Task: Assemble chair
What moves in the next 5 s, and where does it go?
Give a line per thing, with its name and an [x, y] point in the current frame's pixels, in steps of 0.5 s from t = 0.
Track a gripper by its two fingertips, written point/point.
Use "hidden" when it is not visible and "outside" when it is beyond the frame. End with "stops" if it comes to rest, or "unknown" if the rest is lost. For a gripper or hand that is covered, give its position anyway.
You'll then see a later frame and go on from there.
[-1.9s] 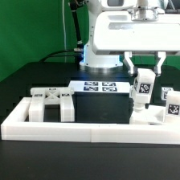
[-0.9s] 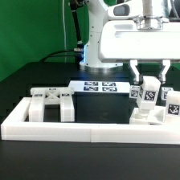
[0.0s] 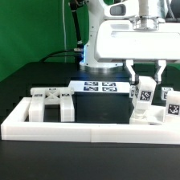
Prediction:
white chair leg: [144, 98] [145, 99] [144, 103] [144, 104] [144, 104] [144, 105] [144, 105] [144, 105] [144, 105] [145, 105] [146, 105]
gripper: [138, 83]/[152, 84] [139, 85]/[153, 86] [138, 89]/[152, 90] [138, 91]/[152, 92] [135, 91]/[158, 92] [129, 90]/[160, 92] [127, 81]/[159, 83] [130, 90]/[161, 89] [130, 91]/[162, 88] [126, 92]/[157, 90] [136, 91]/[151, 91]

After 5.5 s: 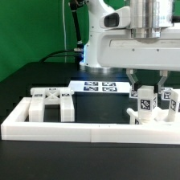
gripper: [141, 90]/[154, 92] [144, 90]/[153, 93] [141, 89]/[159, 94] [138, 90]/[171, 93] [134, 92]/[168, 91] [137, 93]/[164, 91] [143, 92]/[158, 92] [142, 92]/[155, 93] [142, 91]/[151, 94] [142, 91]/[151, 95] [135, 91]/[164, 95]

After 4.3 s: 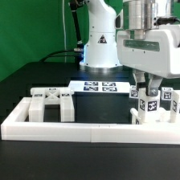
gripper: [142, 91]/[150, 95] [137, 90]/[160, 96] [133, 93]/[166, 95] [134, 95]/[167, 95] [139, 95]/[158, 94] [140, 95]/[155, 95] [142, 94]/[154, 96] [146, 94]/[153, 97] [143, 93]/[162, 99] [136, 94]/[168, 97] [134, 96]/[168, 96]

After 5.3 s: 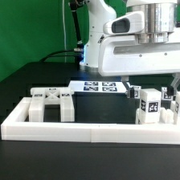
gripper: [134, 97]/[167, 95] [143, 96]/[158, 96] [143, 96]/[157, 97] [144, 96]/[154, 98] [144, 95]/[156, 99] [138, 95]/[167, 99] [137, 97]/[171, 98] [132, 98]/[165, 97] [139, 98]/[157, 97] [140, 98]/[155, 98] [142, 98]/[154, 100]

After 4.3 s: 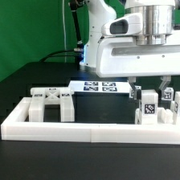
gripper: [141, 98]/[155, 98] [140, 98]/[154, 99] [146, 97]/[153, 100] [146, 97]/[153, 101] [137, 94]/[164, 99] [130, 98]/[164, 98] [131, 98]/[162, 98] [139, 98]/[154, 98] [142, 97]/[154, 100] [146, 97]/[154, 100] [148, 96]/[155, 101]

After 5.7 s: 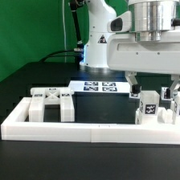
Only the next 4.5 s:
white chair leg: [149, 110] [149, 110] [149, 110] [148, 109] [142, 107] [136, 104] stops
white chair seat with attached leg: [160, 120] [160, 120] [160, 120] [160, 119] [158, 116] [155, 114] [154, 116] stops
gripper: [138, 93]/[168, 97] [134, 96]/[168, 98] [131, 97]/[164, 97] [140, 97]/[155, 97] [134, 94]/[148, 96] [129, 93]/[143, 96] [128, 80]/[158, 85] [133, 80]/[163, 85] [136, 78]/[167, 82] [137, 80]/[169, 83]

